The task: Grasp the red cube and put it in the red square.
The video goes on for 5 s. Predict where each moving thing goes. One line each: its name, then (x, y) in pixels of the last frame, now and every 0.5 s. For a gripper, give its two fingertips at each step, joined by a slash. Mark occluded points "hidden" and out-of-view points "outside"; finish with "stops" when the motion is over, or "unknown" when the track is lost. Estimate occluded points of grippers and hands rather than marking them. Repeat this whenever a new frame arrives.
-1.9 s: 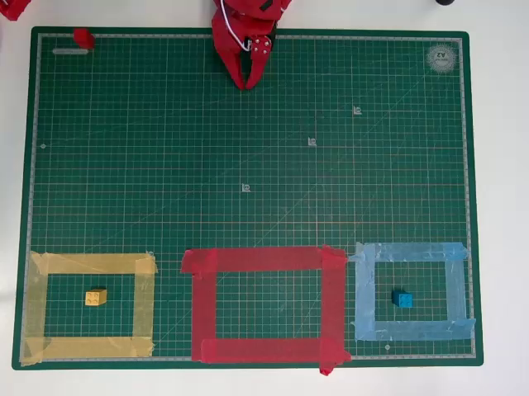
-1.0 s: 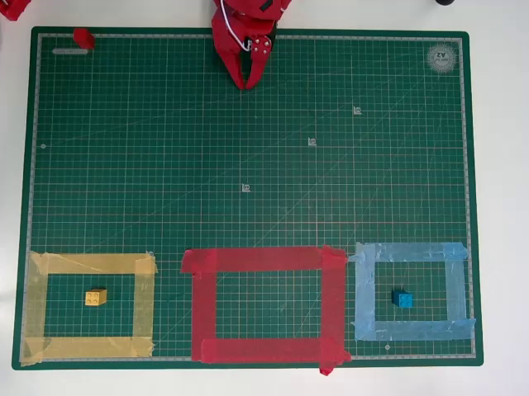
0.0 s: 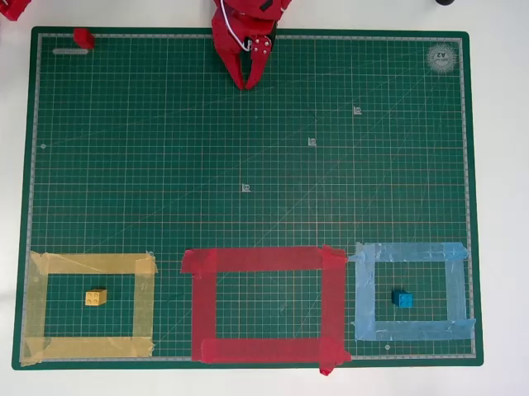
red gripper: (242, 89)/(248, 89) (173, 79)/(179, 77) outside outside (74, 3)/(75, 0) (74, 15)/(75, 4) (75, 29)/(75, 7) (77, 41)/(75, 13) (77, 43)/(76, 16) (77, 47)/(78, 21) (78, 53)/(80, 28)

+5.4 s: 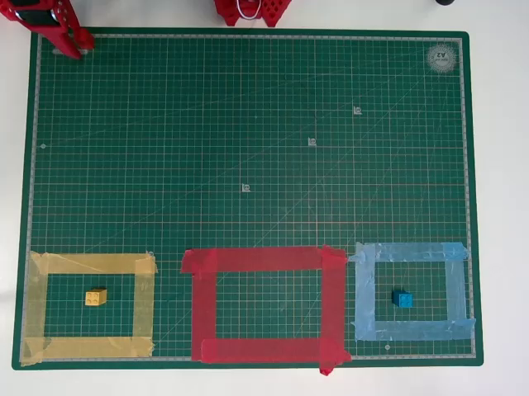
red cube: (83, 38) (84, 38) (85, 38) (81, 50) (105, 131) hidden hidden hidden hidden hidden hidden
red gripper: (79, 58)/(82, 34) (83, 54)/(85, 34) (86, 49)/(89, 34) (83, 61)/(87, 46) (102, 139)/(112, 129) (210, 192)/(226, 193) (214, 216)/(229, 217) (218, 240)/(233, 241) (221, 257)/(236, 257) (223, 265)/(238, 265) (225, 273)/(240, 273)

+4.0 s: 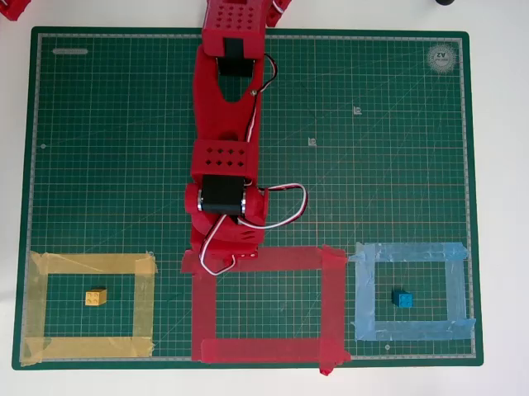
red cube: hidden hidden hidden (234, 280) (233, 288) (233, 295) (233, 300) (232, 302) (233, 298) (234, 296) (234, 289)
red gripper: (221, 257)/(236, 257) (223, 265)/(238, 265) (225, 273)/(240, 273) (226, 281)/(241, 281) (226, 288)/(241, 288) (226, 295)/(241, 295) (225, 299)/(240, 300) (225, 301)/(240, 302) (225, 298)/(240, 298) (226, 295)/(241, 296) (226, 288)/(242, 289)

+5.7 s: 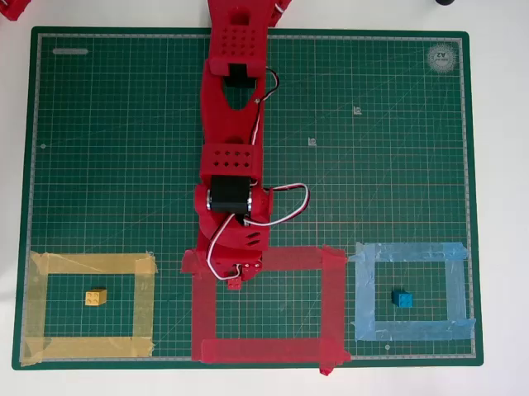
red gripper: (226, 281)/(242, 282) (226, 282)/(242, 283) (227, 288)/(242, 289) (227, 288)/(243, 289) (227, 288)/(243, 288) (227, 287)/(244, 288) (227, 287)/(245, 288) (226, 286)/(247, 286) (226, 244)/(251, 245) (235, 143)/(253, 142) (247, 121)/(253, 119)

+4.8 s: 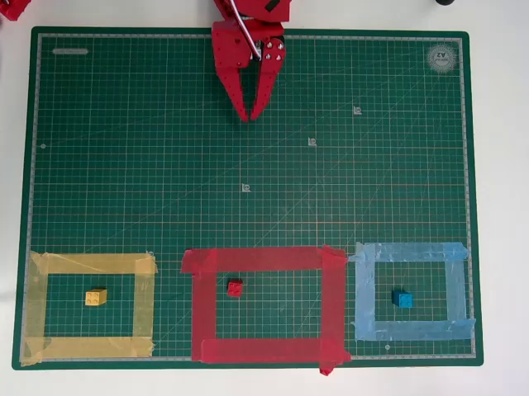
red gripper: (246, 120)/(252, 119) (248, 122)/(254, 120) (246, 111)/(252, 109) (244, 101)/(250, 99) (242, 90)/(248, 89) stops

